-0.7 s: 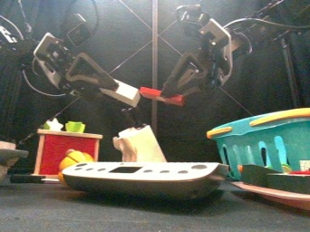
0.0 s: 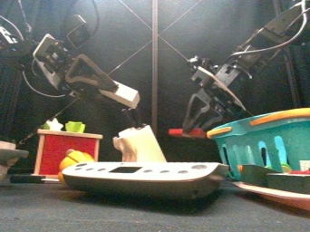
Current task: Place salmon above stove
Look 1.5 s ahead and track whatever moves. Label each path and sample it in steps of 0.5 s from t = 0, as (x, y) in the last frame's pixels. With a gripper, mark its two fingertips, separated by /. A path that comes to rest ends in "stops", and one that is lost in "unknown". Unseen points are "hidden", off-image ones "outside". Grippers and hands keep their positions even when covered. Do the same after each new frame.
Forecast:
red salmon piece: (187, 133) (188, 149) (186, 149) (185, 148)
right gripper: (186, 133)/(186, 135) (185, 149)/(186, 150) (183, 149)/(184, 150) (183, 148)/(183, 150)

